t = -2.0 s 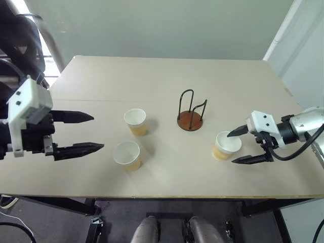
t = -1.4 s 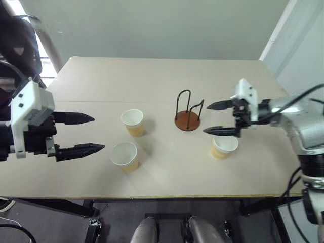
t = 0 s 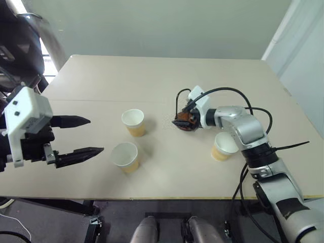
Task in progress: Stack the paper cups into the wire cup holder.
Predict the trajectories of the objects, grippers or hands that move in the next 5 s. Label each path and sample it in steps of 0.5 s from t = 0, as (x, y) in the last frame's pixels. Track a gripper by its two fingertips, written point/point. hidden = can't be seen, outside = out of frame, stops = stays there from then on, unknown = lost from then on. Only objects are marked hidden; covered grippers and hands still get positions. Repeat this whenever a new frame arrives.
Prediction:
wire cup holder with wooden base: (188, 112) (185, 117) (177, 152) (174, 158) stops
yellow and white paper cup: (225, 146) (225, 146) (223, 146) hidden hidden hidden (222, 145) (223, 145) (215, 139) (185, 113) (180, 130)
left gripper: (91, 121)/(104, 149) (89, 120)/(103, 148) (90, 120)/(103, 148) (92, 120)/(104, 147) (95, 119)/(106, 146) (102, 115)/(112, 141) (109, 111)/(117, 137) (109, 117)/(117, 144) (110, 123)/(117, 151) (112, 131)/(117, 160) (111, 133)/(117, 163)
right gripper: (181, 112)/(172, 122) (182, 118)/(180, 120) (178, 155)/(178, 159) (175, 161)/(178, 170) (183, 155)/(190, 173) (202, 147)/(211, 169) (221, 139)/(233, 165) (224, 145)/(228, 158) (221, 141)/(219, 149) (198, 114)/(194, 126) (190, 131)/(189, 141)

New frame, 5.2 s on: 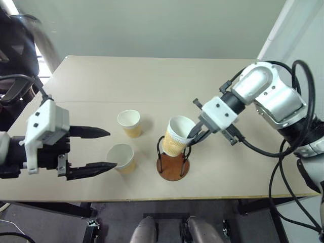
wire cup holder with wooden base: (173, 159) (173, 159) (174, 159) (173, 160) (174, 160) (174, 160) (177, 160) (181, 160) (185, 159) stops
yellow and white paper cup: (179, 136) (178, 143) (173, 154) (172, 155) (173, 155) (174, 155) (177, 155) (181, 155) (185, 155) stops
yellow and white paper cup: (121, 158) (121, 159) (121, 159) (121, 159) (118, 158) (121, 160) (140, 154) (162, 146) (185, 137) (185, 137) (185, 141)
yellow and white paper cup: (130, 124) (130, 124) (130, 124) (129, 123) (129, 124) (130, 124) (133, 123) (138, 123) (142, 123) stops
left gripper: (110, 134)/(117, 164) (110, 135)/(117, 165) (109, 135)/(116, 165) (119, 150)/(119, 179) (121, 159)/(118, 181) (118, 162)/(122, 173) (134, 155)/(138, 164) (156, 145)/(158, 156) (177, 136)/(178, 147) (178, 136)/(178, 147) (181, 134)/(176, 147)
right gripper: (187, 138)/(187, 146) (184, 140)/(189, 151) (176, 138)/(193, 156) (207, 95)/(217, 120) (218, 89)/(223, 114) (220, 89)/(225, 114) (230, 95)/(234, 123) (241, 103)/(245, 135) (253, 111)/(257, 147) (256, 112)/(257, 148) (257, 112)/(257, 148)

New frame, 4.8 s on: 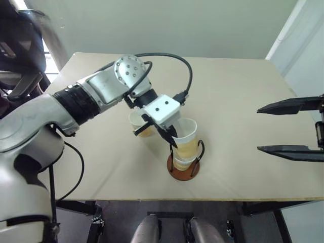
yellow and white paper cup: (185, 138) (185, 146) (183, 150) (188, 151) stops
yellow and white paper cup: (141, 123) (141, 123) (139, 123) (144, 124) (143, 124) (143, 123) (141, 124) (165, 105) (191, 126) (189, 136) (187, 143)
left gripper: (178, 137)/(178, 148) (186, 130)/(172, 147) (175, 97)/(164, 119) (142, 100)/(139, 120) (143, 111)/(139, 131) (147, 117)/(142, 136) (142, 126)/(143, 131) (163, 106)/(164, 114) (186, 127)/(186, 135) (187, 133)/(181, 144) (189, 135)/(177, 149)
right gripper: (257, 112)/(257, 148) (257, 113)/(256, 148) (258, 109)/(257, 144) (255, 109)/(255, 141) (256, 112)/(256, 143) (255, 111)/(250, 138) (255, 111)/(250, 137) (258, 114)/(260, 150) (259, 118)/(260, 153) (261, 117)/(261, 151) (261, 117)/(260, 151)

